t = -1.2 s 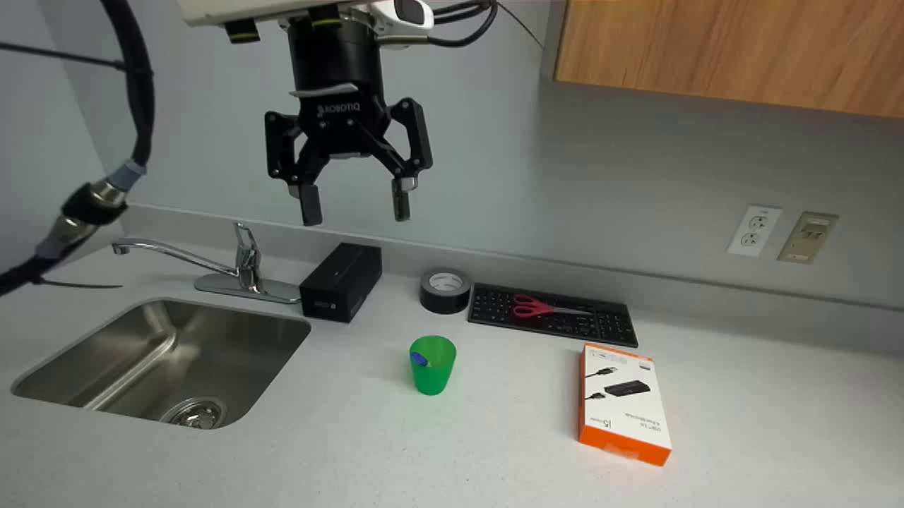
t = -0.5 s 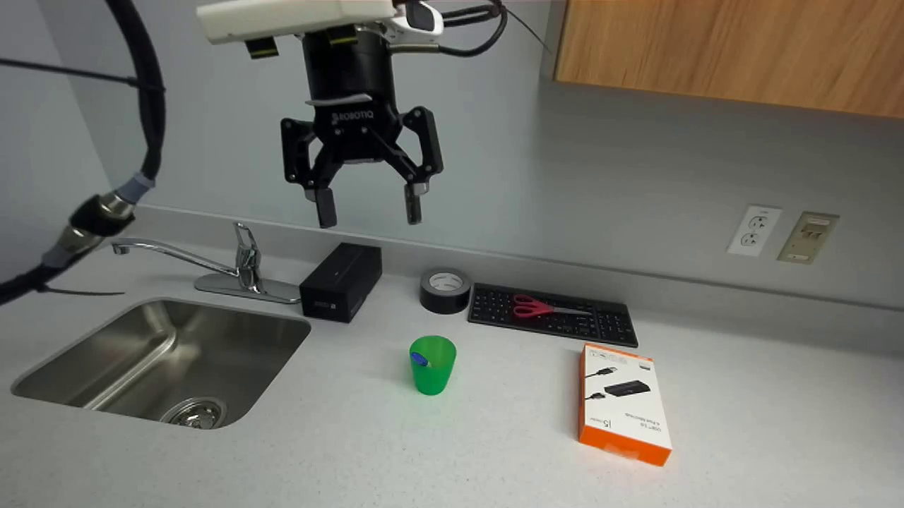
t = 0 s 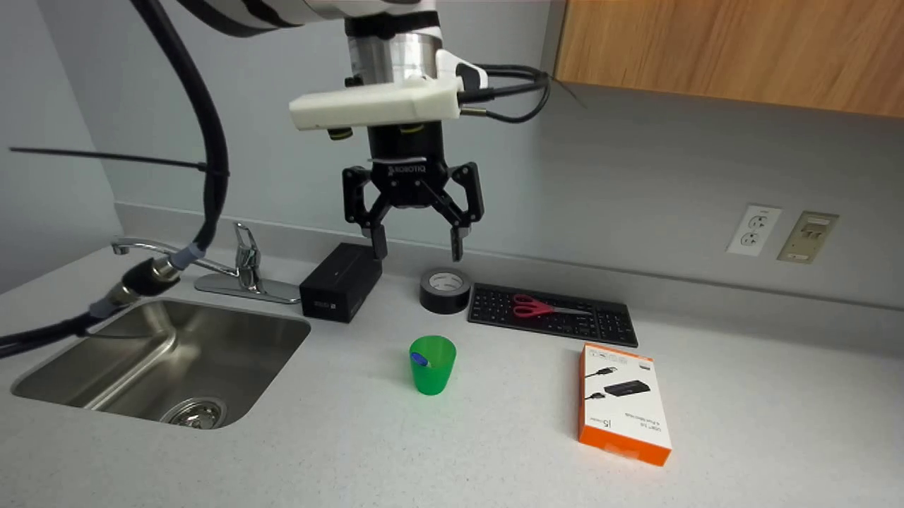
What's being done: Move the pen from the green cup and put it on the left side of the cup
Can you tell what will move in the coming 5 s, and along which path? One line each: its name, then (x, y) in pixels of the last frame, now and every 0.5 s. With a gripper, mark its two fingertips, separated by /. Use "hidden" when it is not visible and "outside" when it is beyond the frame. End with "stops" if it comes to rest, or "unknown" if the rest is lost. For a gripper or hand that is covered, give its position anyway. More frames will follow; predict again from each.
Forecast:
blue pen: (427, 365) (427, 365) (427, 365) (427, 365) (427, 365) (427, 365) (427, 365) (425, 356) (423, 339) (416, 328) (392, 339)
gripper: (459, 258)/(387, 259) (458, 266)/(387, 266) (450, 303)/(387, 297) (449, 333)/(391, 324) (448, 336)/(390, 327) (445, 355)/(389, 346) (436, 370)/(389, 363) (420, 372)/(406, 370) (425, 360)/(415, 359) (412, 331)/(402, 329) (363, 331)/(352, 331)

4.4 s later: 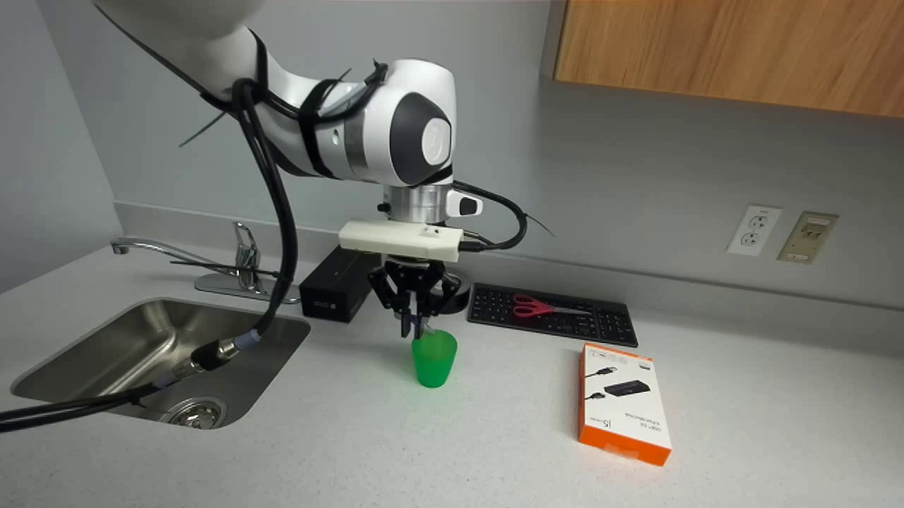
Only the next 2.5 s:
blue pen: (421, 326) (397, 337) (376, 347) (375, 354) (373, 362) (373, 365)
gripper: (418, 337)/(409, 335) (368, 328)/(358, 328) (377, 361)/(367, 361) (392, 380)/(373, 380) (406, 373)/(358, 374) (407, 369)/(356, 371)

